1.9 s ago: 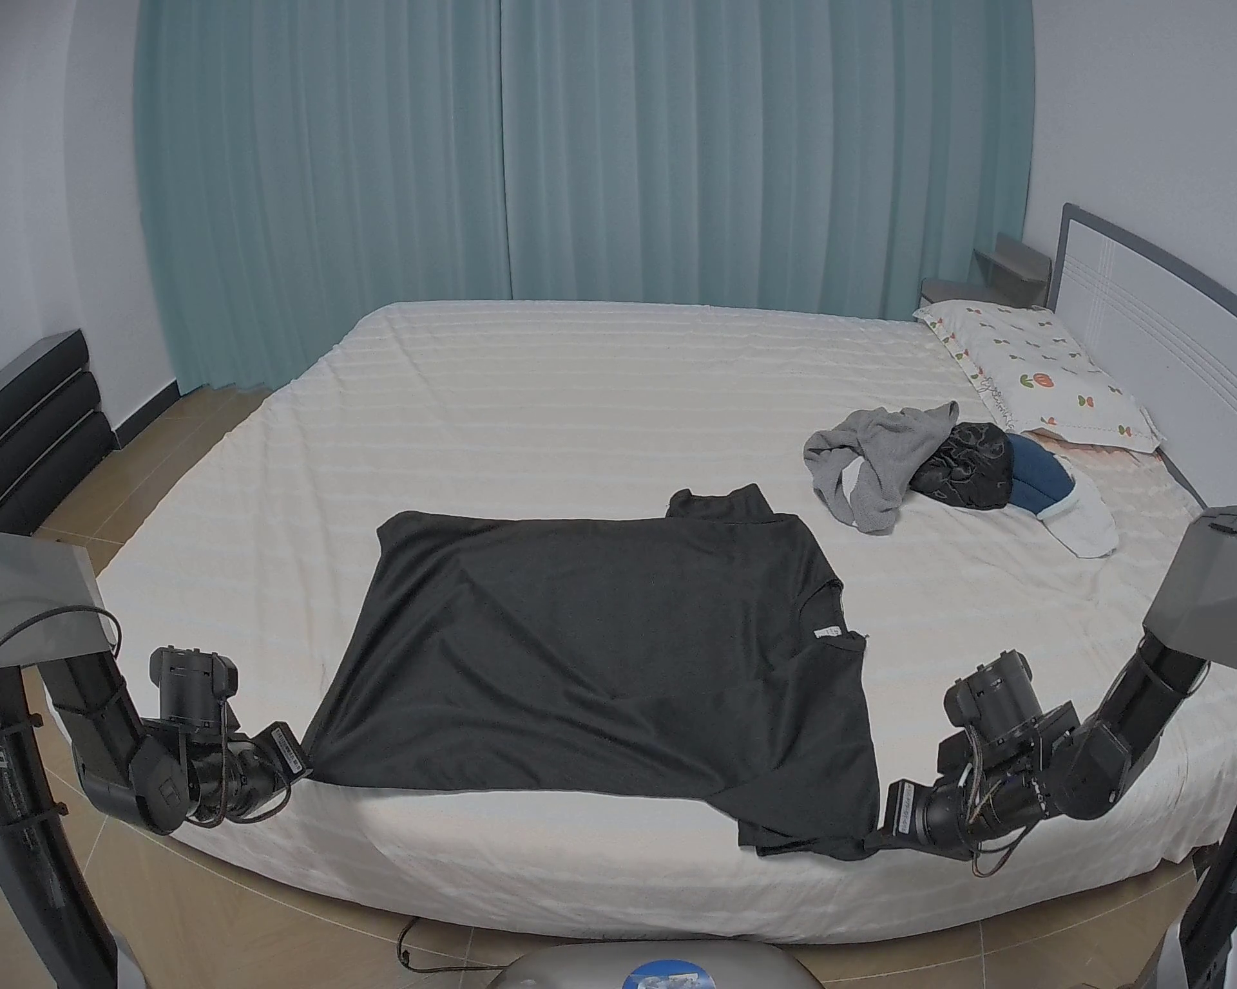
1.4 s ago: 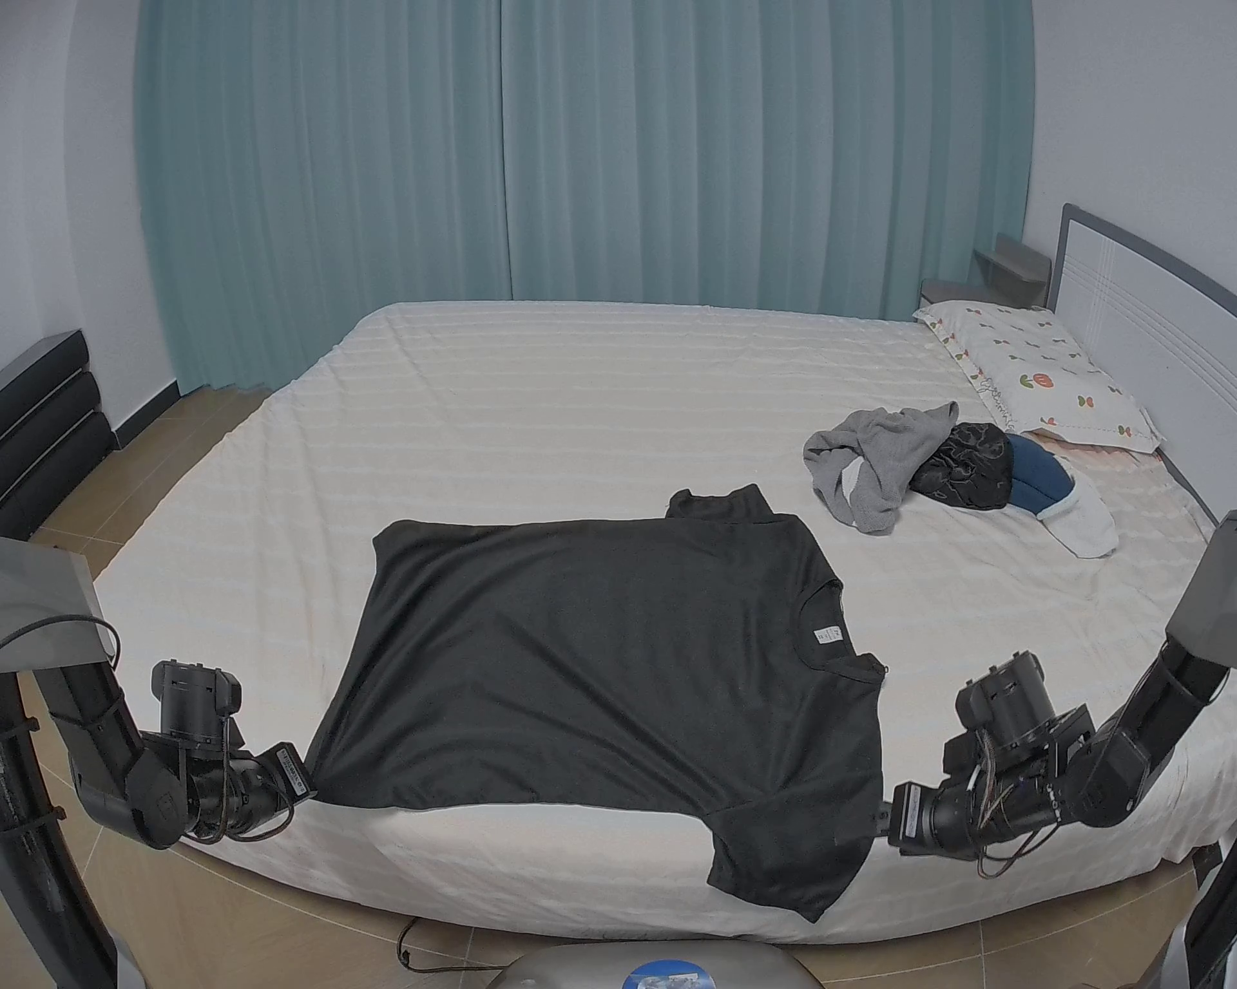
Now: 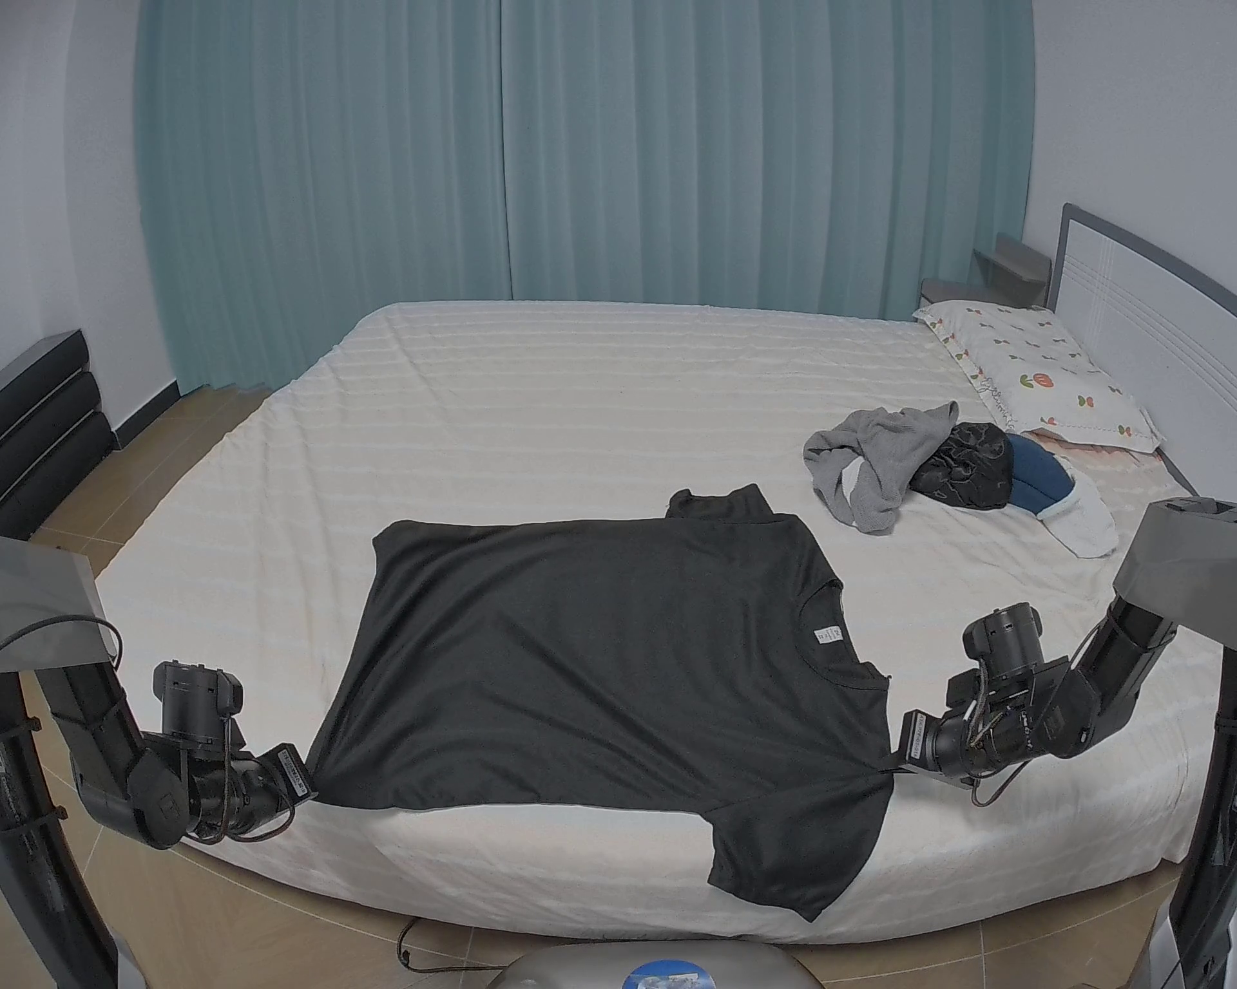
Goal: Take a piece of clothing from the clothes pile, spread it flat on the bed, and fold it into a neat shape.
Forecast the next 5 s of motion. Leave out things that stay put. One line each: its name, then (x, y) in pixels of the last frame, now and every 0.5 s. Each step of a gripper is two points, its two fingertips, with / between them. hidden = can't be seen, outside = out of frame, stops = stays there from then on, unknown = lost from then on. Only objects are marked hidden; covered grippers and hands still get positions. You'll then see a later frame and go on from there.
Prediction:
black T-shirt: (626, 672) (630, 675) (630, 676) (639, 687) (655, 704) (670, 721) (677, 730) stops
robot's left gripper: (302, 788)/(306, 786) (301, 794)/(305, 792) (267, 791)/(332, 755) (254, 771)/(315, 731) (254, 766)/(314, 725) (266, 759)/(322, 711) (274, 696)/(326, 641) (329, 590)/(377, 534) (387, 549)/(427, 493) (395, 578)/(433, 524) (409, 591)/(448, 539)
robot's right gripper: (883, 757)/(887, 759) (903, 783)/(911, 786) (876, 734)/(931, 771) (891, 720)/(943, 759) (902, 712)/(952, 752) (904, 710)/(953, 751) (904, 709)/(953, 750) (900, 713)/(950, 753) (895, 720)/(945, 759) (883, 729)/(935, 767) (879, 733)/(931, 769)

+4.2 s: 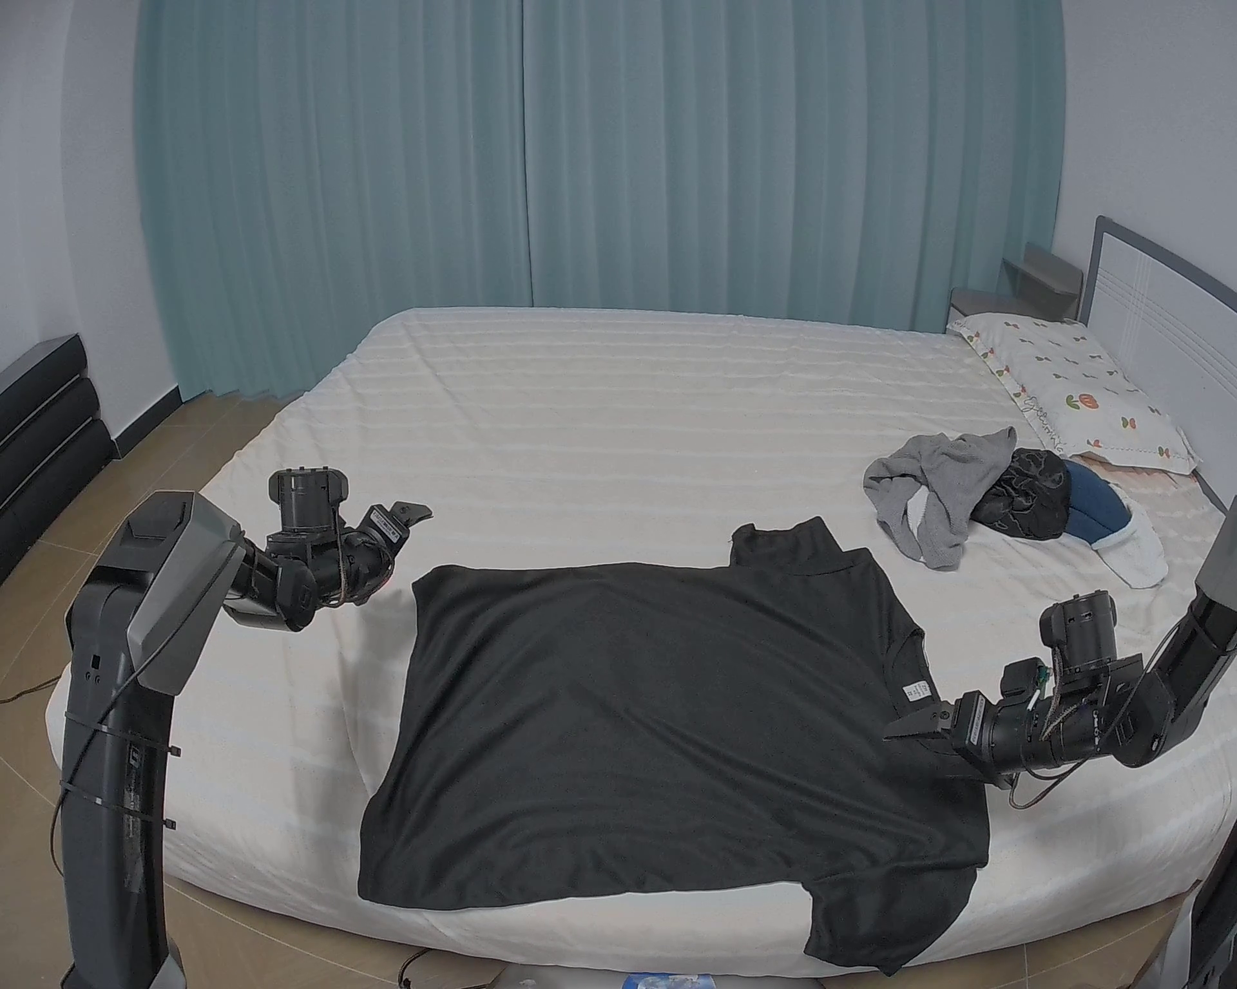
black T-shirt: (677, 734) (677, 734) (677, 734) (677, 734) (670, 732) (669, 730) (669, 730) (669, 725) (670, 707) (673, 697) (675, 710)
robot's left gripper: (390, 572)/(428, 516) (407, 586)/(445, 532) (410, 595)/(446, 546) (416, 569)/(419, 566) (405, 547)/(408, 544) (402, 539)/(405, 536) (401, 541)/(404, 539) (400, 537)/(403, 535) (397, 505)/(400, 503) (401, 496)/(404, 493) (407, 529)/(411, 524)
robot's right gripper: (890, 725)/(941, 763) (880, 732)/(933, 769) (879, 732)/(931, 769) (880, 679)/(926, 727) (867, 554)/(915, 604) (841, 514)/(891, 556) (852, 558)/(892, 590) (877, 557)/(880, 560) (898, 510)/(900, 513) (902, 498)/(905, 500) (884, 529)/(892, 537)

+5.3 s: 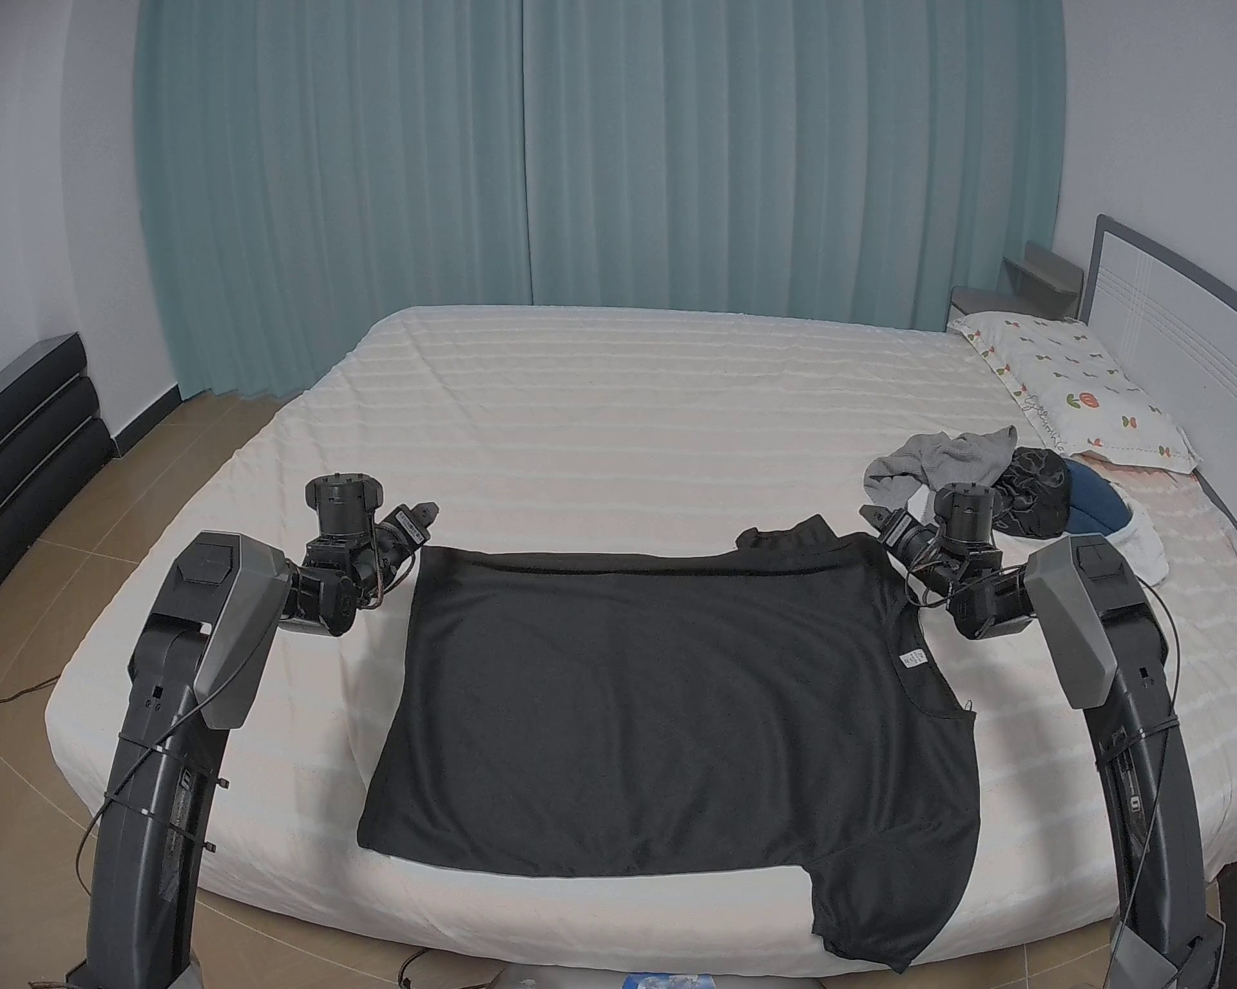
black T-shirt: (675, 717) (675, 717) (675, 717) (677, 688) (677, 676) (677, 665) stops
robot's left gripper: (384, 552)/(431, 511) (345, 566)/(395, 515) (325, 637)/(373, 567) (346, 734)/(393, 662) (368, 771)/(424, 722) (362, 762)/(421, 729) (370, 762)/(433, 732) (397, 767)/(403, 765) (382, 765)/(385, 763) stops
robot's right gripper: (873, 504)/(916, 544) (919, 519)/(960, 568) (949, 602)/(990, 657) (956, 669)/(994, 721) (951, 681)/(989, 732) (948, 685)/(986, 735) (948, 684)/(986, 734) (949, 682)/(987, 732) (933, 695)/(973, 743) (919, 711)/(963, 753) (923, 712)/(967, 753)

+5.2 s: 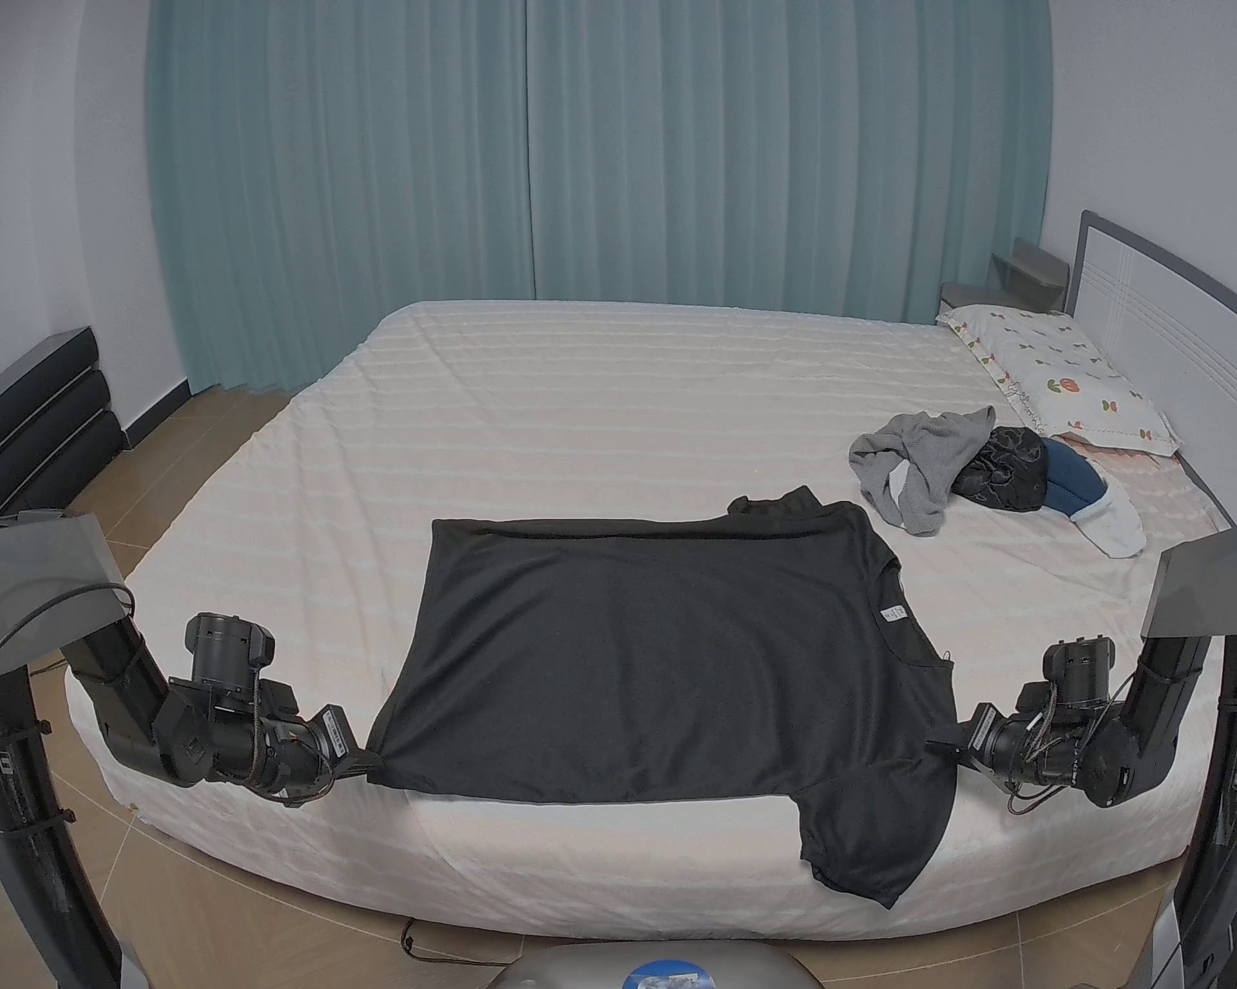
black T-shirt: (675, 665) (673, 659) (673, 659) (673, 659) (673, 659) (675, 659) (677, 659) (677, 673) (677, 692) (679, 713) (682, 734)
robot's left gripper: (376, 766)/(379, 763) (377, 766)/(380, 763) (377, 766)/(380, 763) (377, 766)/(380, 763) (377, 766)/(380, 763) (376, 766)/(380, 763) (368, 766)/(371, 764) (353, 798)/(356, 796) (345, 827)/(348, 826) (334, 862)/(338, 862) (322, 885)/(326, 885)
robot's right gripper: (932, 728)/(954, 748) (944, 679)/(946, 682) (924, 662)/(967, 703) (919, 729)/(963, 749) (900, 751)/(944, 768) (927, 755)/(930, 756) (958, 764)/(961, 765) (974, 791)/(977, 791) (977, 822)/(980, 823) (990, 845)/(993, 845) (1001, 866)/(1004, 865)

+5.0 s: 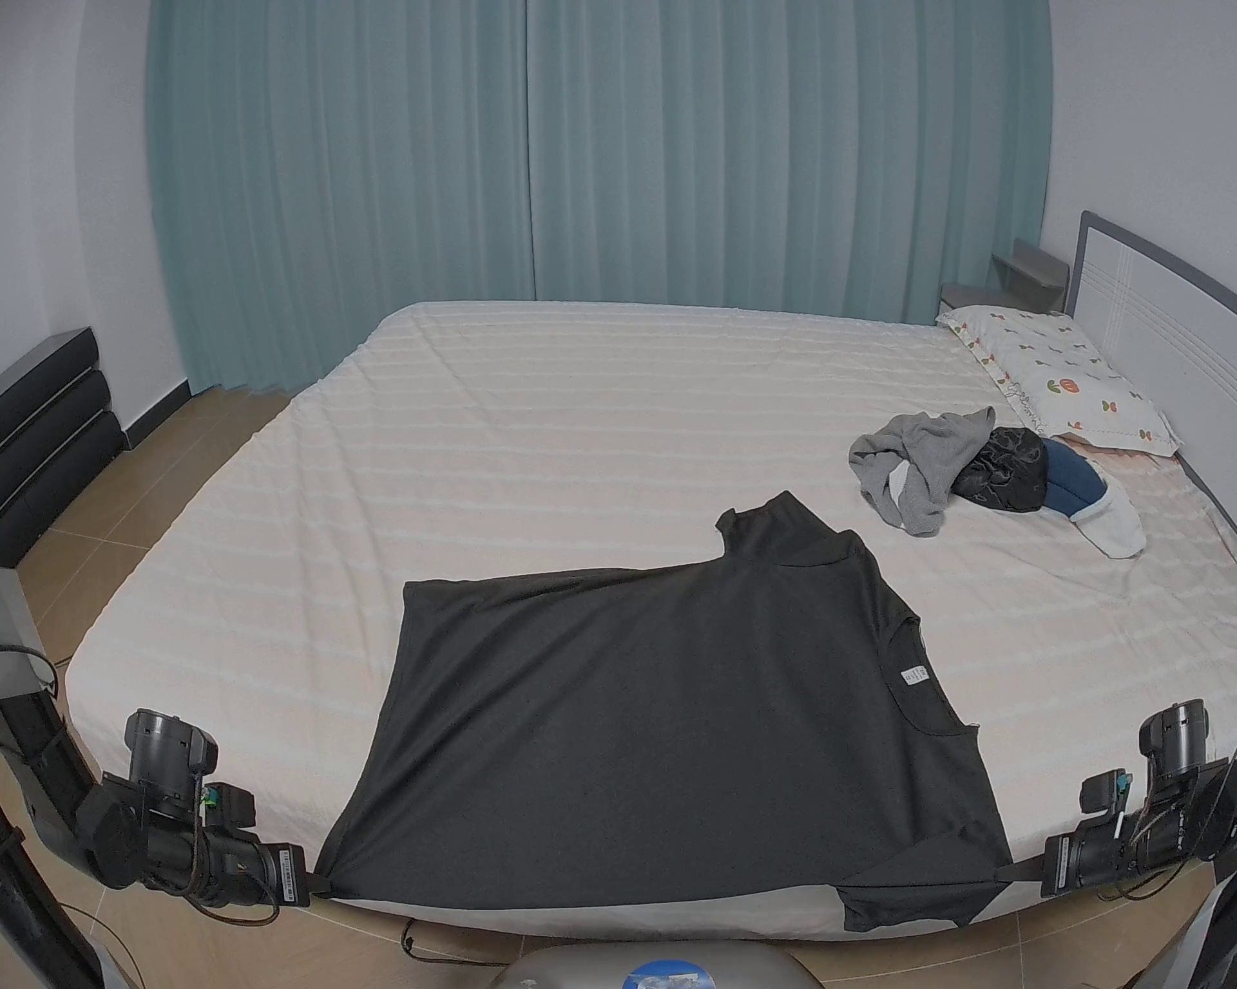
black T-shirt: (682, 734) (682, 720) (681, 705) stops
robot's left gripper: (322, 885)/(326, 885) (311, 893)/(315, 894) (309, 778)/(313, 776) (308, 747)/(312, 745) (316, 746)/(320, 744) (340, 726)/(344, 724) (357, 722)/(361, 720) (351, 711)/(354, 708) (328, 697)/(332, 694) (338, 701)/(342, 698) (360, 713)/(364, 711)
robot's right gripper: (1001, 866)/(1004, 865) (1010, 865)/(1012, 864) (1010, 776)/(1013, 776) (1005, 736)/(1008, 736) (1000, 721)/(1002, 722) (970, 697)/(973, 698) (950, 691)/(953, 692) (958, 682)/(960, 683) (960, 682)/(962, 683) (955, 684)/(957, 685) (940, 683)/(942, 684)

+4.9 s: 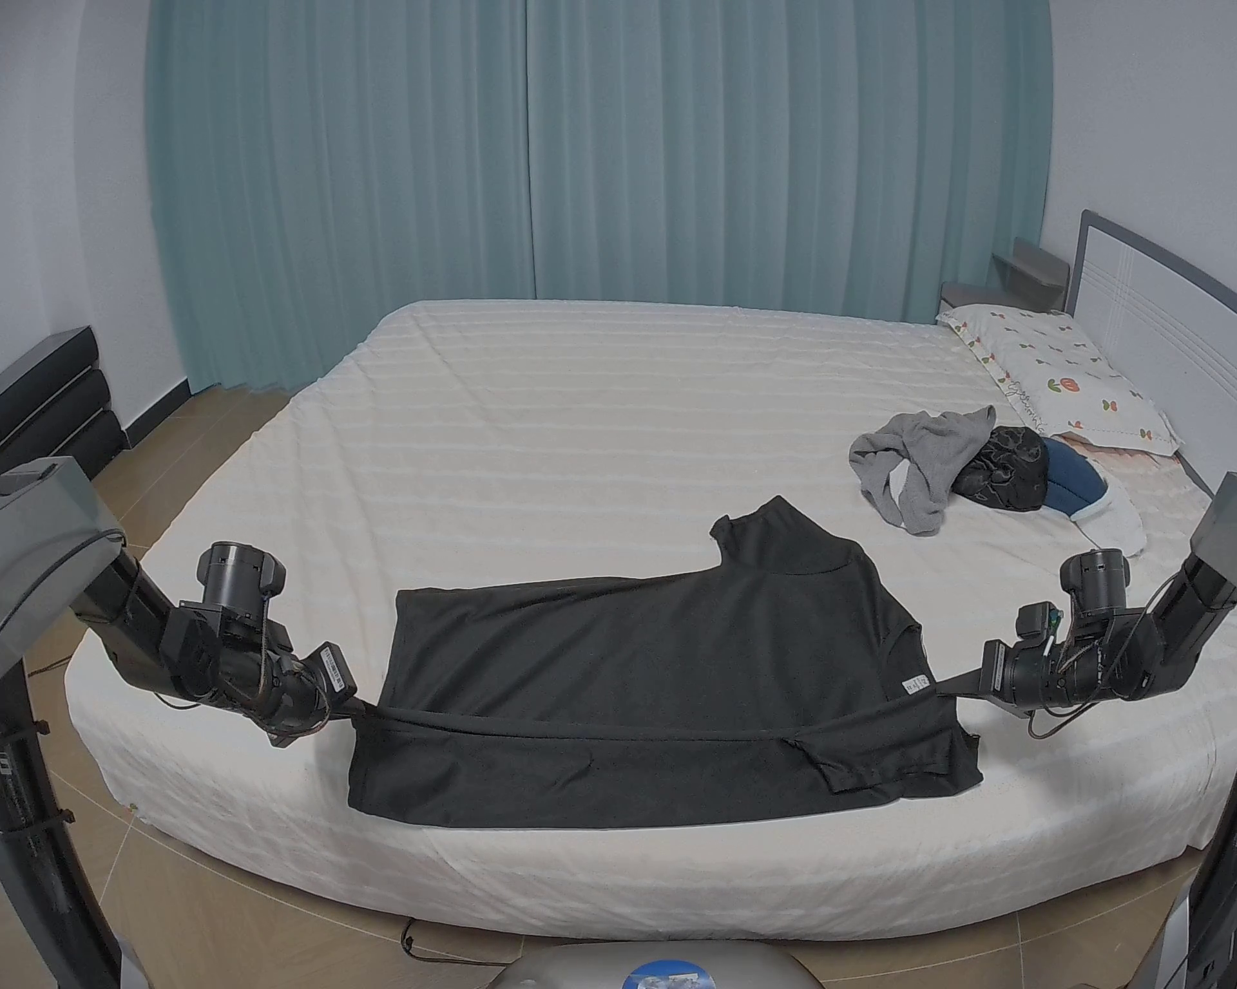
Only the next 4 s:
black T-shirt: (677, 697) (677, 697) (677, 697) (677, 697) (673, 699) (657, 710) (647, 718) stops
robot's left gripper: (357, 711)/(361, 709) (354, 731)/(385, 707) (348, 733)/(397, 674) (341, 730)/(383, 667) (340, 726)/(379, 660) (331, 717)/(370, 647) (306, 715)/(349, 649) (309, 746)/(364, 709) (331, 753)/(386, 715)
robot's right gripper: (943, 680)/(945, 682) (931, 687)/(938, 691) (915, 636)/(960, 676) (909, 671)/(954, 719) (923, 675)/(965, 723) (923, 675)/(965, 723) (899, 658)/(944, 701) (880, 665)/(929, 691) (878, 675)/(927, 702)

